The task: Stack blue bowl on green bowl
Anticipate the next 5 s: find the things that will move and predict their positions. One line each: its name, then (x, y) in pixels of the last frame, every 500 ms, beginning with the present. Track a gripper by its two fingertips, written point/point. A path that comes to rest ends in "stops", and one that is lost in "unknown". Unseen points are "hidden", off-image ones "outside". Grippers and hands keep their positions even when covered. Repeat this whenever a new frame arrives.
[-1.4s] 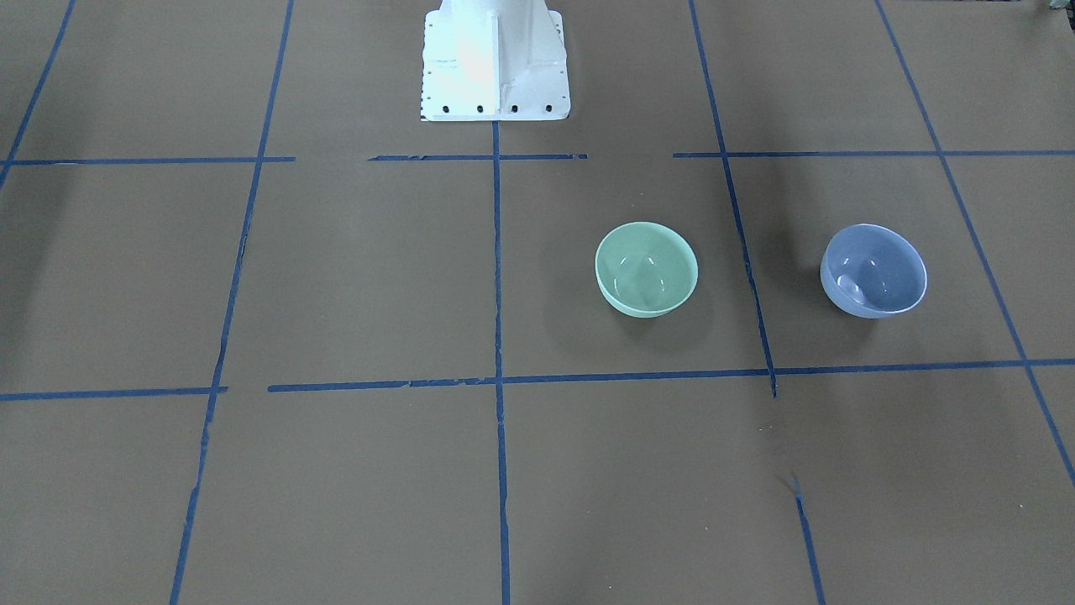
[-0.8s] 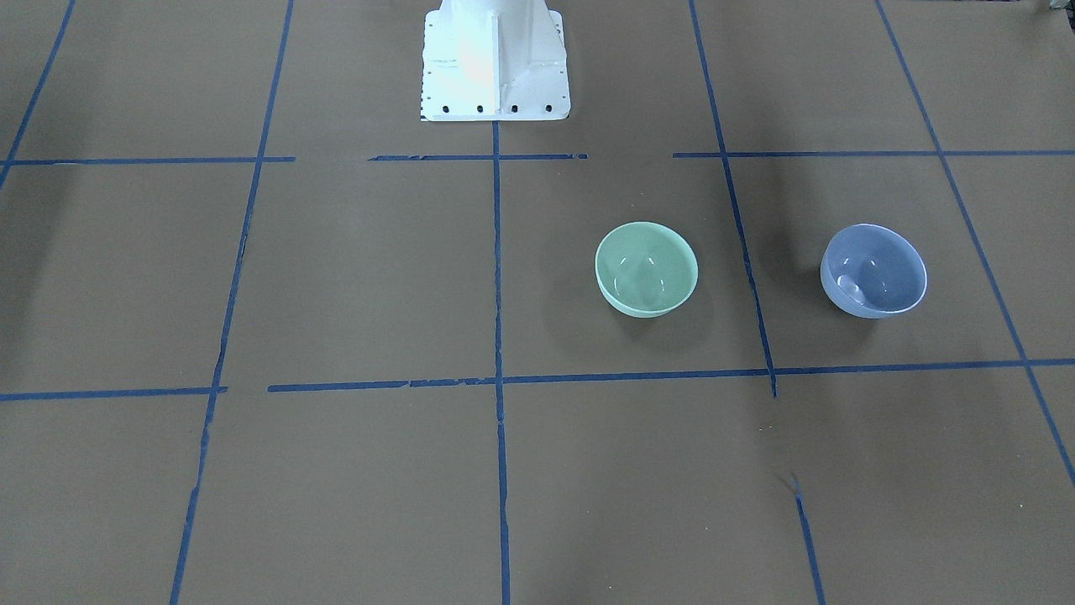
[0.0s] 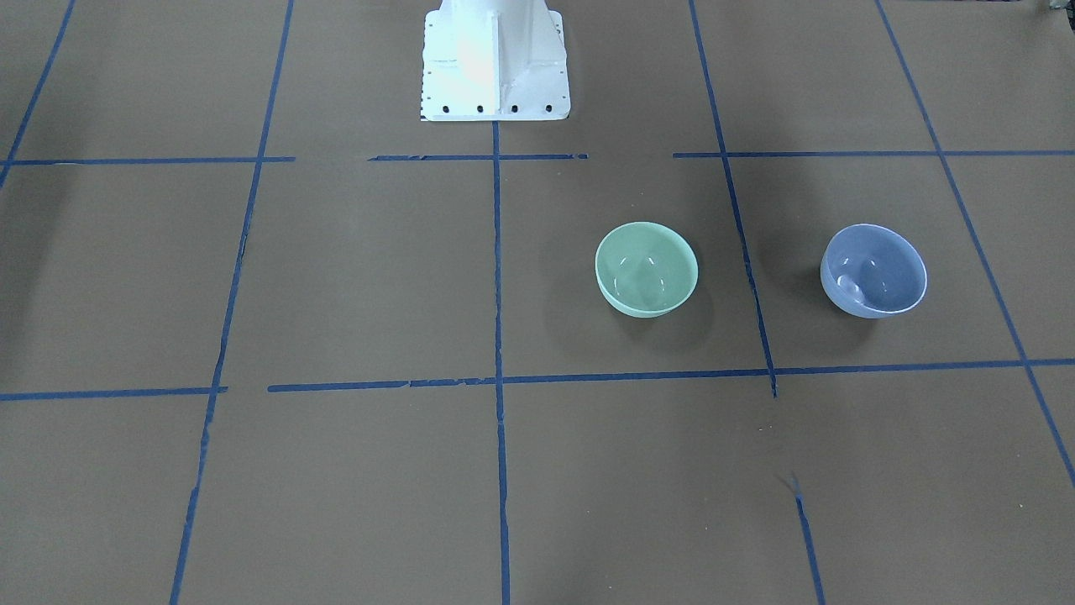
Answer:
blue bowl: (873, 271) (873, 271) (873, 271) (873, 264) (873, 249) (873, 235) (861, 220) (832, 202) (803, 185) (736, 214) (665, 248)
robot's left gripper: outside (1036, 227)/(982, 225) (970, 252)/(920, 252) (935, 267)/(888, 266) (913, 269)/(887, 268) (904, 259)/(901, 259) (934, 219)/(932, 219) (998, 177)/(994, 177) (865, 183)/(863, 183) (730, 220)/(727, 220) (703, 247)/(700, 247)

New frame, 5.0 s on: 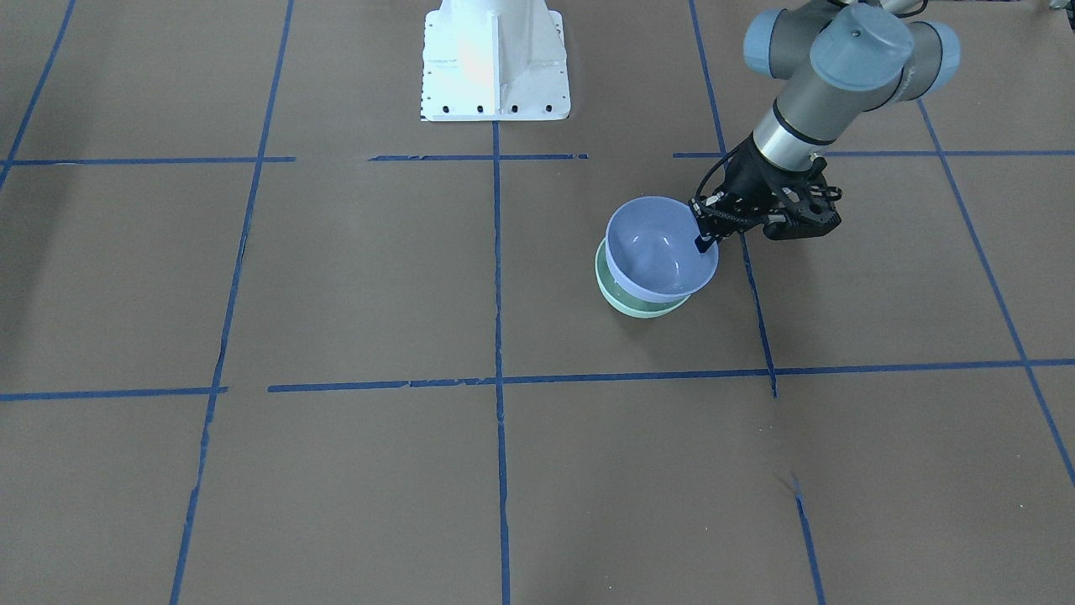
robot's left gripper: (703, 247)/(700, 248) (702, 249)/(700, 249) (707, 250)/(698, 251) (731, 242)/(679, 246) (766, 250)/(709, 247) (957, 296)/(883, 283) outside/(1069, 286) outside outside stops

